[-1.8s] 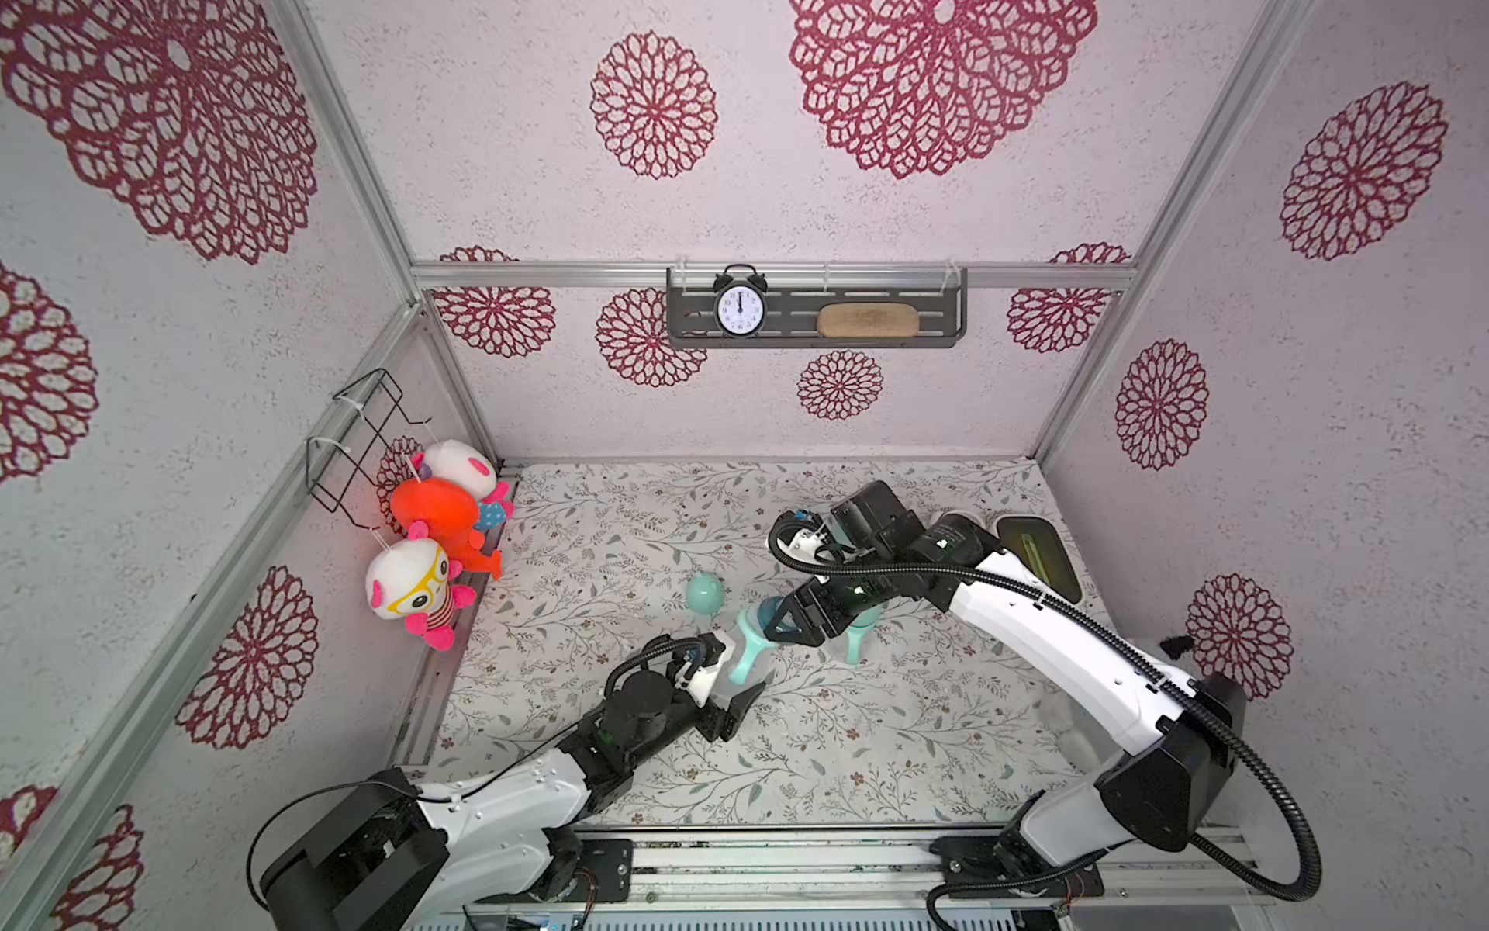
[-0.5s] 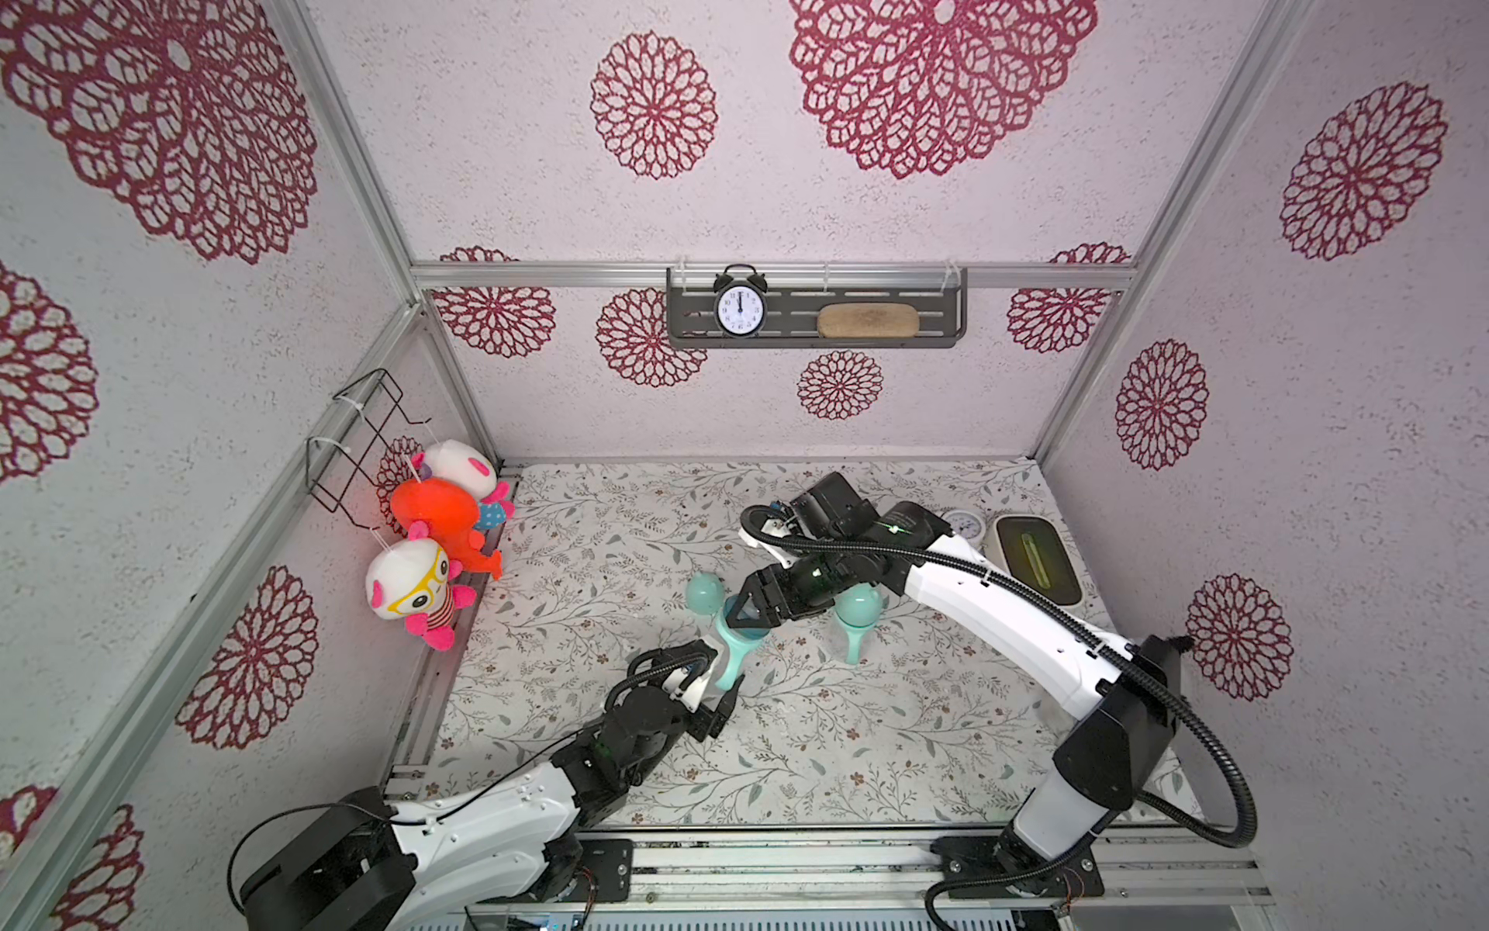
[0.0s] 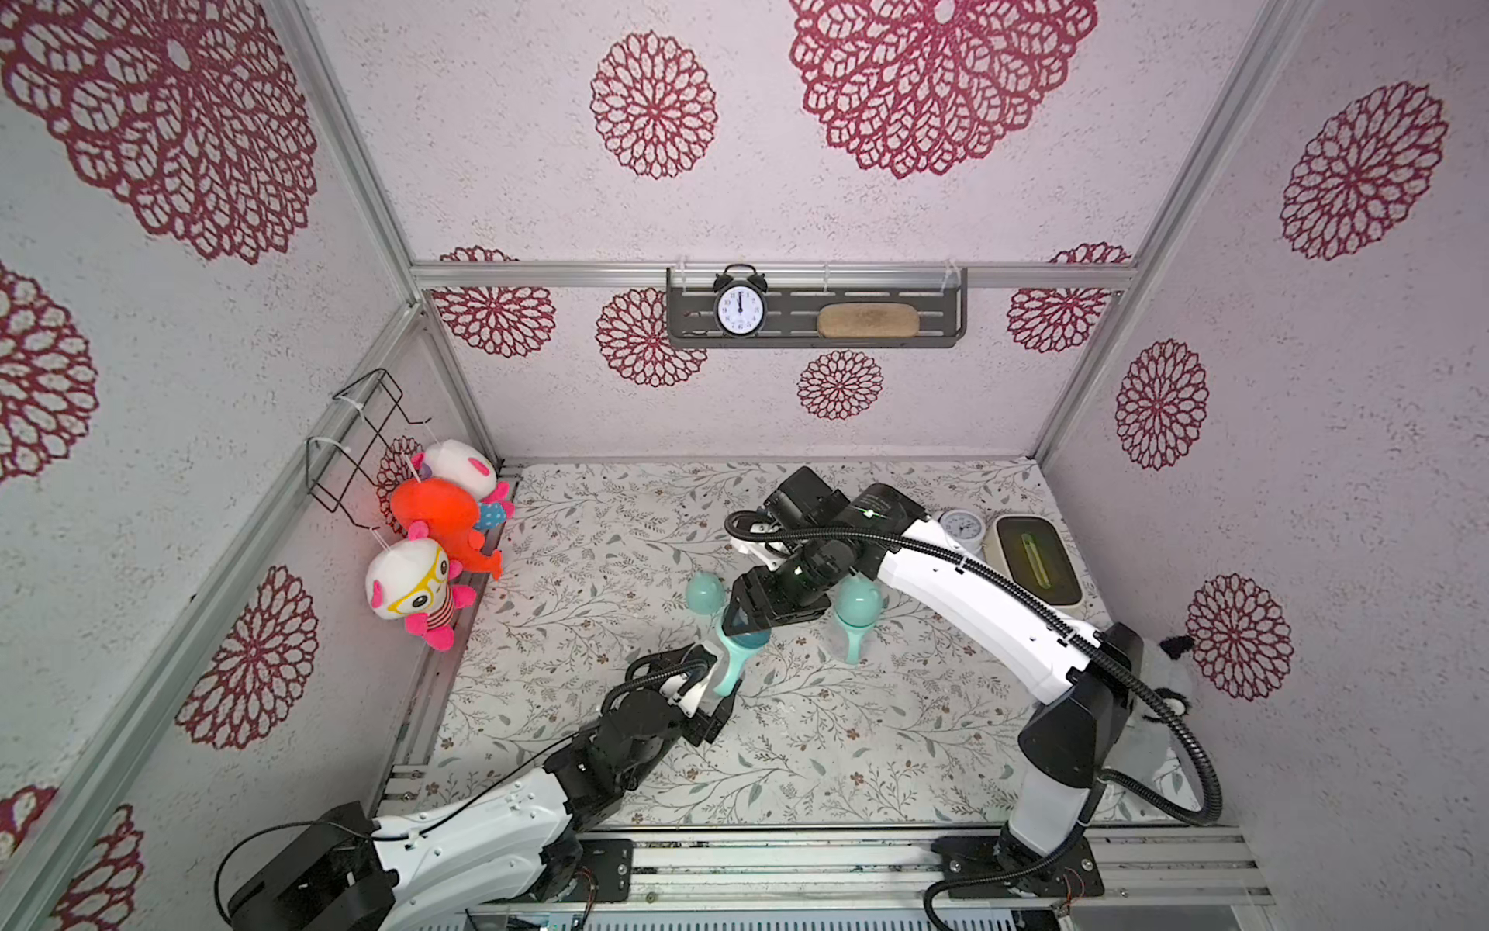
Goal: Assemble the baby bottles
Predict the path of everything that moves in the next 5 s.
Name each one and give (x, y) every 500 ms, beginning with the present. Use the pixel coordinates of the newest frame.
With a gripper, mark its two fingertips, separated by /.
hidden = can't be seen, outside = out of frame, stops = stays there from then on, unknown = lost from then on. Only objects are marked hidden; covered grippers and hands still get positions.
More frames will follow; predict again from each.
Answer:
robot's left gripper: (696, 649)/(738, 682) (694, 648)/(737, 681) (698, 638)/(742, 671) (703, 634)/(747, 667) (714, 643)/(756, 680) (721, 652)/(761, 691) (724, 657)/(762, 696) (725, 658)/(763, 698) (726, 658)/(764, 698) (724, 658)/(763, 698) (714, 652)/(756, 688)
robot's right gripper: (727, 632)/(763, 626) (725, 623)/(765, 629) (727, 618)/(775, 624) (740, 626)/(787, 615) (772, 646)/(800, 608) (772, 655)/(795, 614) (764, 643)/(788, 605) (760, 642)/(782, 607) (759, 642)/(781, 609) (759, 641)/(779, 612) (748, 628)/(774, 613)

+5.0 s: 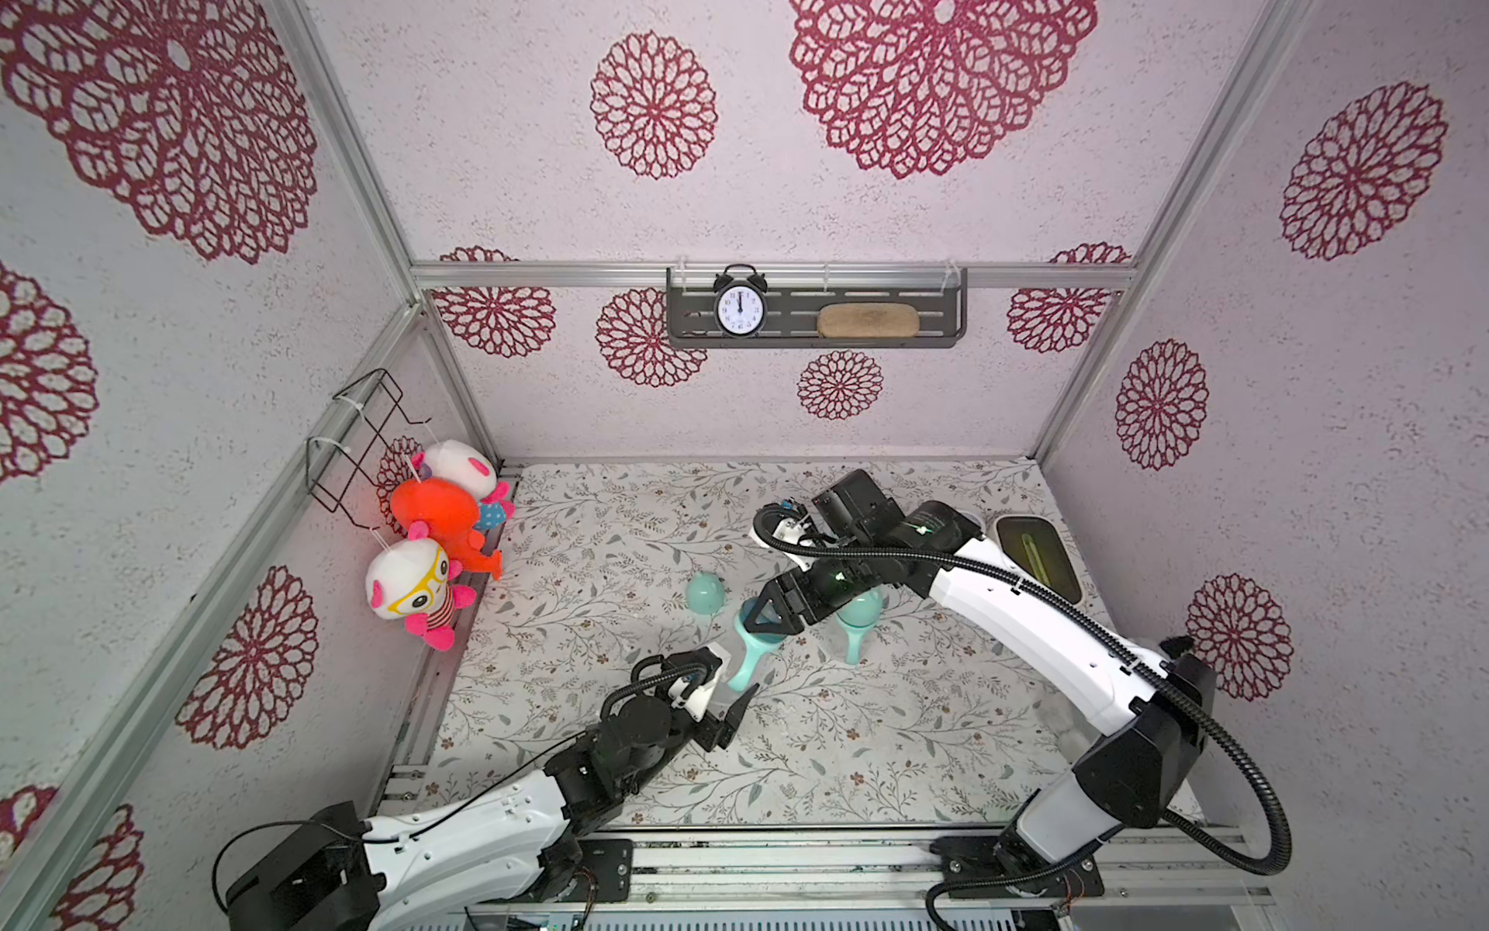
robot's right gripper: (747, 627)/(774, 613) (739, 607)/(781, 616) (763, 614)/(807, 599) (771, 649)/(794, 615) (769, 660)/(791, 627) (773, 655)/(794, 625) (766, 644)/(788, 623) (753, 616)/(793, 619) (759, 623)/(802, 609) (760, 643)/(791, 616) (762, 630)/(792, 605)

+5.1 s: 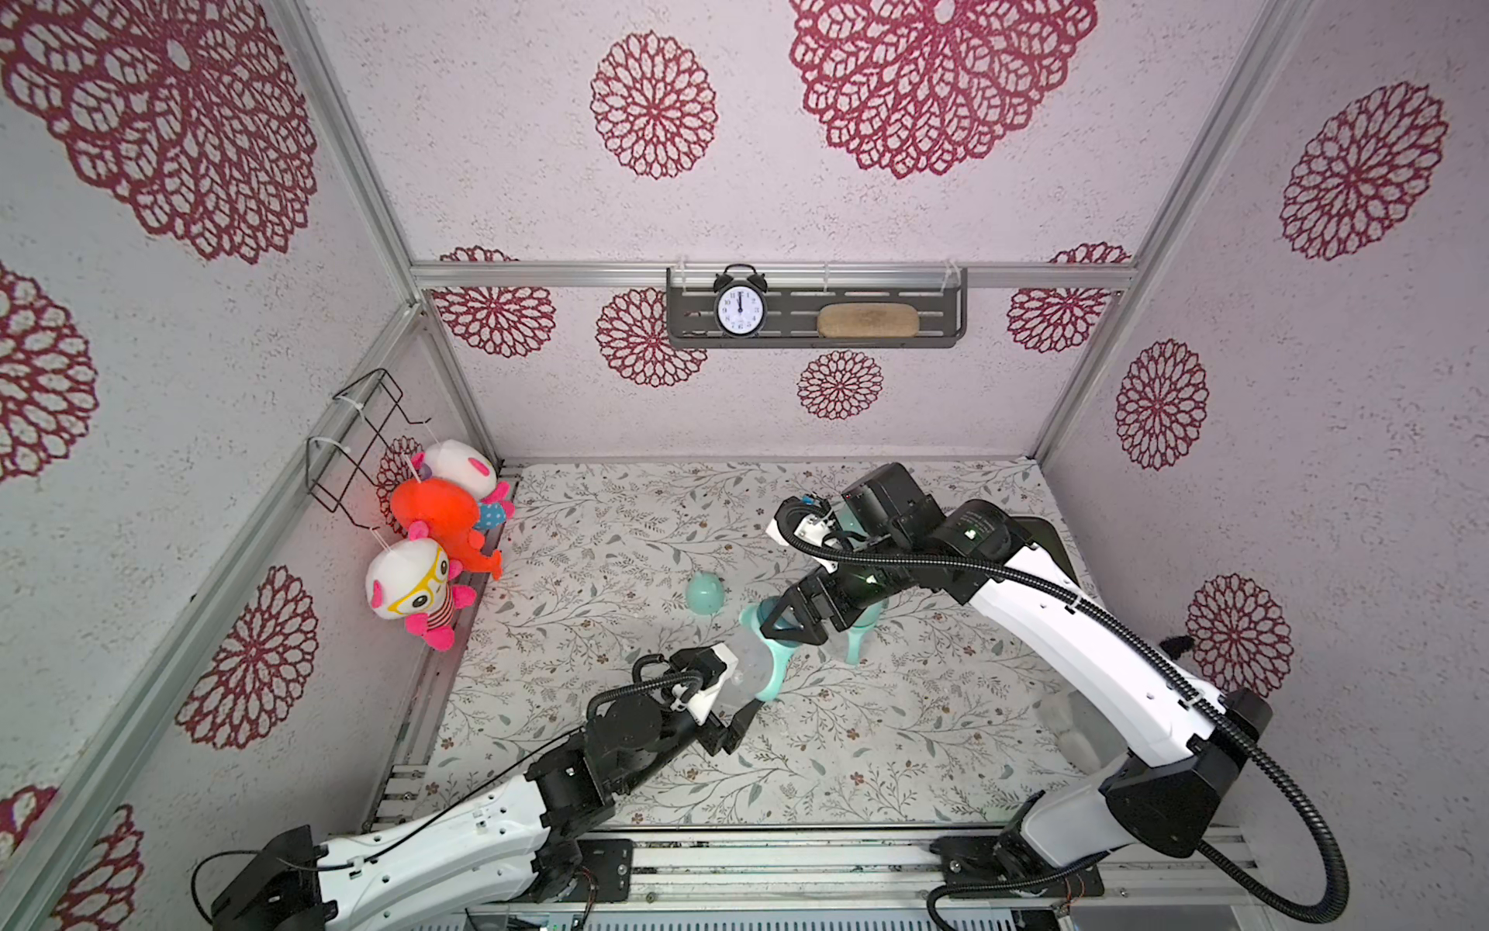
clear baby bottle with mint handles: (756, 656) (756, 655) (756, 648) (756, 644) (754, 641) (753, 639) (750, 636) (752, 628) (758, 617) (774, 594) (776, 590)
teal collar with nipple: (779, 619) (780, 616) (782, 611) (781, 609) (780, 607) (778, 604) (776, 601) (775, 594) (775, 584) hidden hidden
robot's left gripper: (729, 648)/(770, 691) (729, 648)/(770, 691) (723, 643)/(766, 682) (721, 644)/(765, 682) (720, 641)/(765, 678) (717, 636)/(763, 671) (715, 635)/(762, 668) (716, 633)/(763, 665) (711, 621)/(770, 655) (654, 612)/(720, 630) (618, 619)/(685, 628)
robot's right gripper: (765, 631)/(794, 606) (769, 629)/(792, 610) (759, 616)/(792, 613) (760, 602)/(802, 617) (763, 587)/(821, 595) (752, 593)/(807, 603) (744, 597)/(788, 609) (746, 597)/(783, 605) (755, 583)/(795, 584) (756, 567)/(797, 558) (758, 569)/(796, 555)

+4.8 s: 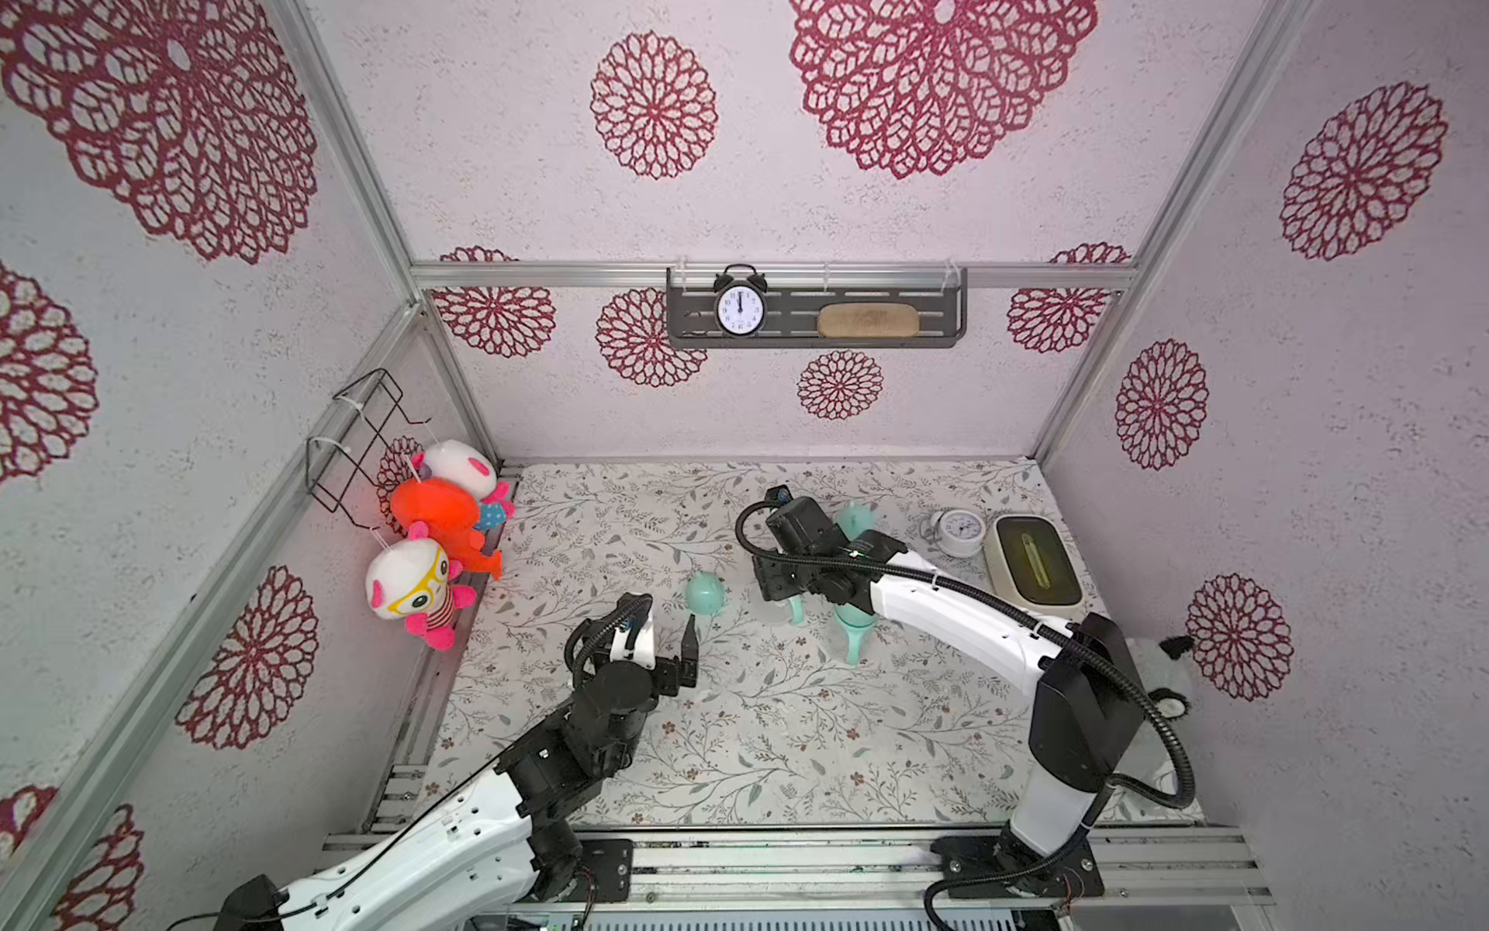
robot's left gripper: (624, 610)/(692, 619) (615, 624)/(681, 632) (612, 628)/(679, 636) (612, 628)/(679, 636) (601, 626)/(668, 630) (561, 624)/(629, 614) stops
robot's right gripper: (760, 570)/(799, 557) (756, 561)/(794, 547) (757, 565)/(794, 551) (750, 566)/(799, 548) (734, 546)/(787, 519) (678, 557)/(724, 523) (680, 594)/(719, 563) (684, 603)/(721, 573) (681, 605)/(717, 577) (668, 622)/(702, 592) (664, 622)/(698, 594)

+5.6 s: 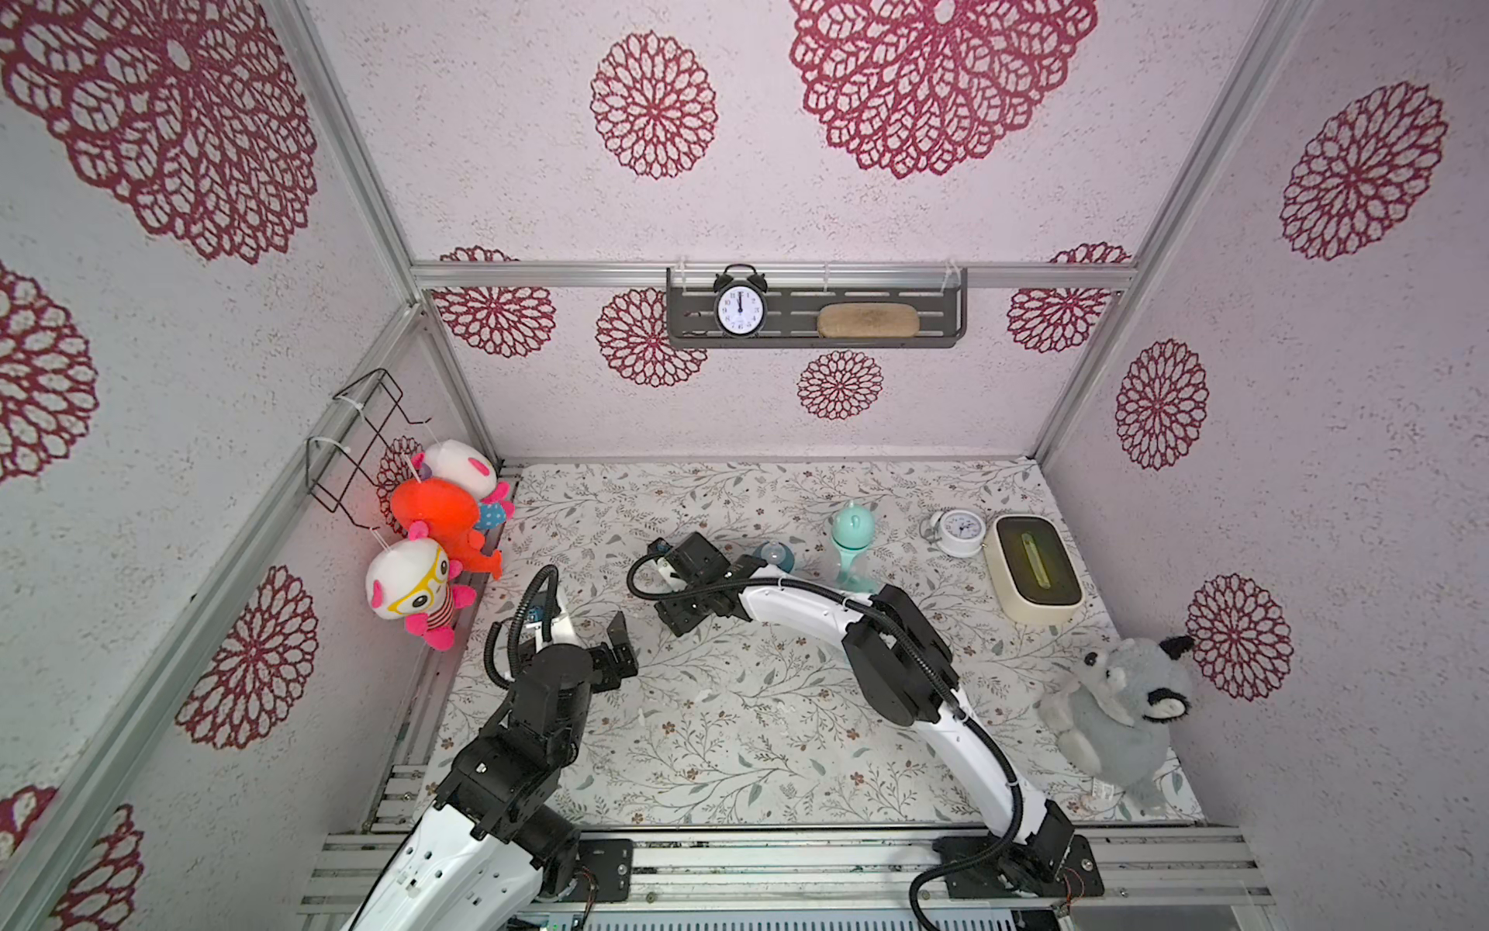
robot's left gripper: (556, 632)/(622, 617) (553, 633)/(619, 618) (559, 634)/(624, 620) (573, 629)/(636, 616) (577, 626)/(640, 613) stops
robot's right gripper: (663, 615)/(692, 592) (659, 602)/(689, 578) (667, 574)/(699, 549) (698, 556)/(733, 530) (746, 532)/(782, 510) (764, 547)/(800, 527) (760, 552)/(794, 532) stops

